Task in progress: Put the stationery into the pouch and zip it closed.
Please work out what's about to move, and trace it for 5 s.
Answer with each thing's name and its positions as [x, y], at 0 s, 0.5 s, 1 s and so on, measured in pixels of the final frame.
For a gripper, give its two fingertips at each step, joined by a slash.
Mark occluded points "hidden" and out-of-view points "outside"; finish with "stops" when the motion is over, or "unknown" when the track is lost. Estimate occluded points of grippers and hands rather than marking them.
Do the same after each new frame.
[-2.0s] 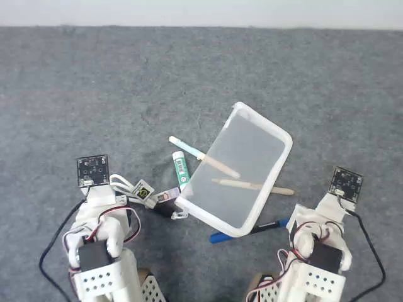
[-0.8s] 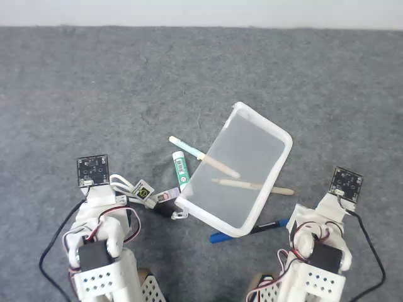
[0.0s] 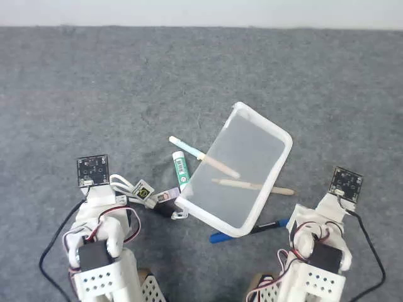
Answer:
translucent mesh zipper pouch: [235, 170] [235, 170] [235, 170] [235, 170] [235, 170] [235, 170] [235, 170] [241, 161] [250, 147] [260, 132] [265, 122]
white coiled cable zipper pull: [142, 196] [142, 196] [142, 196] [142, 196] [142, 196] [142, 196] [142, 196] [147, 199] [156, 202] [168, 205] [182, 203]
pastel blue and pink pen: [205, 157] [205, 157] [205, 157] [205, 157] [205, 157] [205, 157] [205, 157] [206, 155] [209, 152] [212, 149] [212, 149]
green and white glue stick: [182, 173] [182, 173] [182, 173] [182, 173] [182, 173] [182, 173] [182, 173] [183, 172] [184, 171] [185, 168] [186, 166]
left gripper: [117, 196]/[121, 196] [117, 196]/[121, 196] [117, 196]/[121, 196] [117, 196]/[121, 196] [104, 187]/[107, 187] [106, 186]/[110, 186] stops
right gripper: [305, 213]/[309, 213] [305, 213]/[309, 213] [305, 213]/[309, 213] [305, 213]/[309, 213] [307, 199]/[311, 199] [294, 165]/[298, 163] [225, 190]/[240, 185] [203, 195]/[222, 188] [211, 185]/[229, 179] [221, 176]/[238, 170] [225, 175]/[241, 170]

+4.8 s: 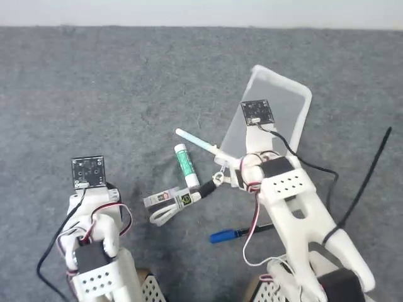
translucent mesh zipper pouch: [264, 123] [266, 122] [266, 121] [266, 121] [266, 121] [264, 124] [262, 125] [265, 126] [266, 124] [271, 124] [271, 127]
white coiled cable zipper pull: [181, 203] [182, 204] [182, 204] [180, 203] [180, 201] [193, 212] [209, 218] [228, 209] [232, 200] [237, 193] [239, 193]
blue and black marker: [252, 230] [252, 230] [252, 230] [252, 230] [252, 230] [252, 230] [254, 230] [263, 229] stops
left gripper: [105, 184]/[109, 184] [105, 184]/[109, 184] [105, 184]/[109, 184] [105, 184]/[109, 184] [105, 184]/[109, 184] [105, 184]/[109, 184] [105, 184]/[112, 183] [108, 181]/[133, 176] [124, 162]/[166, 162] [159, 156]/[201, 170] [184, 152]/[225, 174]
right gripper: [232, 170]/[248, 166] [215, 183]/[231, 177] [201, 189]/[220, 184] [203, 191]/[215, 185] [207, 191]/[212, 187] [211, 189]/[215, 185] [216, 185]/[221, 181] [225, 175]/[231, 172] [229, 168]/[235, 165] [237, 165]/[244, 162] [238, 168]/[246, 165]

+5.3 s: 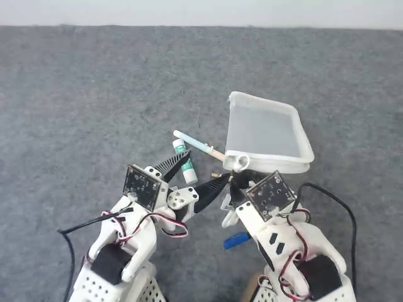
translucent mesh zipper pouch: [266, 133] [263, 137] [262, 137] [260, 138] [257, 140] [244, 138] [225, 131] [215, 127] [204, 124] [203, 127] [206, 134]
white coiled cable zipper pull: [236, 200] [232, 206] [231, 210] [229, 213] [226, 220] [234, 216] [242, 209] [253, 201] [263, 193] [260, 197] [252, 206]
left gripper: [190, 150]/[230, 174] [191, 152]/[231, 175] [191, 153]/[229, 175] [191, 154]/[226, 175] [186, 152]/[219, 167] [186, 152]/[196, 159] [173, 146]/[177, 149] [162, 143]/[166, 146] [151, 141]/[156, 143] [150, 142]/[162, 146] [151, 144]/[176, 151]
right gripper: [232, 176]/[240, 172] [230, 181]/[237, 177] [227, 183]/[235, 179] [224, 186]/[232, 182] [219, 192]/[226, 188] [225, 187]/[232, 183] [234, 179]/[242, 174] [246, 171]/[254, 166] [258, 162]/[267, 158] [254, 165]/[263, 160] [244, 173]/[253, 167]

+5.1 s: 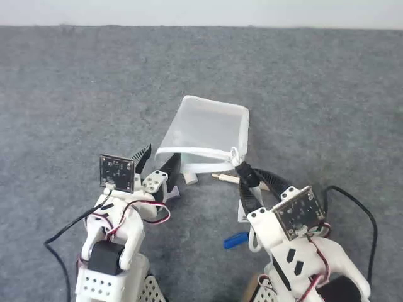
translucent mesh zipper pouch: [206, 135] [202, 139] [197, 144] [192, 146] [162, 134] [139, 131] [120, 132] [111, 132] stops
white coiled cable zipper pull: [251, 208] [244, 217] [240, 221] [240, 218] [216, 183] [195, 166] [179, 158] [171, 155] stops
blue and black marker: [263, 229] [263, 228] [263, 228] [263, 228] [263, 228] [263, 228] [263, 228] [263, 228] [264, 227] [266, 223] [268, 218]
left gripper: [151, 144]/[178, 152] [152, 147]/[162, 153] [151, 150]/[155, 155] [145, 148]/[150, 154] [114, 128]/[119, 130] [89, 124]/[94, 125] [70, 128]/[75, 129] [60, 130]/[65, 131] stops
right gripper: [242, 174]/[251, 168] [243, 177]/[265, 163] [251, 170]/[279, 154] [260, 157]/[289, 146] [259, 157]/[289, 146] [259, 169]/[288, 159] [259, 185]/[287, 177] [260, 206]/[286, 200] [265, 220]/[283, 219] [269, 216]/[280, 220] [269, 206]/[278, 209]

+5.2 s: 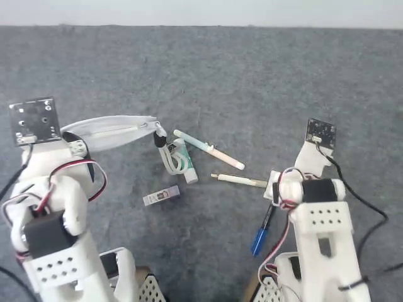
translucent mesh zipper pouch: [111, 132] [111, 133] [110, 133] [110, 133] [121, 132] stops
blue and black marker: [269, 215] [253, 199] [227, 168] [195, 147] [186, 118] [164, 115] [142, 111] [130, 125] [125, 138] [128, 134] [137, 130]
left gripper: [61, 131]/[66, 131] [62, 133]/[67, 133] [60, 133]/[65, 133] [60, 133]/[65, 133] [72, 129]/[78, 130] stops
right gripper: [269, 201]/[277, 204] [252, 179]/[259, 180] [225, 147]/[232, 145] [191, 130]/[201, 126] [185, 104]/[197, 102] [162, 101]/[174, 98] [139, 98]/[151, 95] [127, 119]/[140, 115] [123, 137]/[136, 131] [127, 144]/[151, 128] [140, 154]/[168, 128]

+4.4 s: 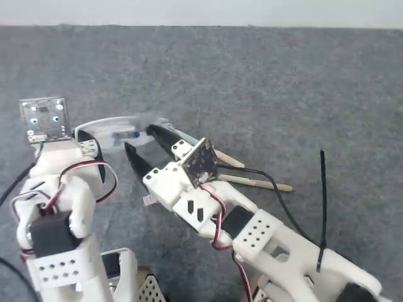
translucent mesh zipper pouch: [122, 133] [122, 133] [122, 133] [122, 133] [119, 133] [111, 134] [103, 135] [98, 135] stops
white coiled cable zipper pull: [178, 154] [178, 155] [178, 155] [178, 155] [177, 155] [173, 154] [169, 153] [167, 153] stops
blue and black marker: [127, 135] [135, 130] [142, 129] [142, 129] [138, 129] [128, 130] [118, 130] [112, 131] stops
pastel blue and pink pen: [209, 150] [209, 150] [209, 150] [209, 150] [209, 150] [209, 150] [209, 150] [210, 151] [211, 152] [217, 154] [226, 154]
left gripper: [74, 129]/[79, 130] [75, 131]/[81, 132] [75, 131]/[81, 132] [75, 131]/[81, 132] [71, 132]/[77, 133] [63, 134]/[68, 135] [54, 137]/[59, 138] [48, 139]/[54, 139] stops
right gripper: [125, 142]/[148, 128] [137, 151]/[164, 126] [152, 165]/[184, 138] [178, 150]/[211, 130] [193, 142]/[225, 126] [193, 146]/[222, 130] [193, 149]/[219, 133] [195, 150]/[215, 137] [200, 149]/[208, 142] [206, 149]/[213, 143] [215, 145]/[221, 140]

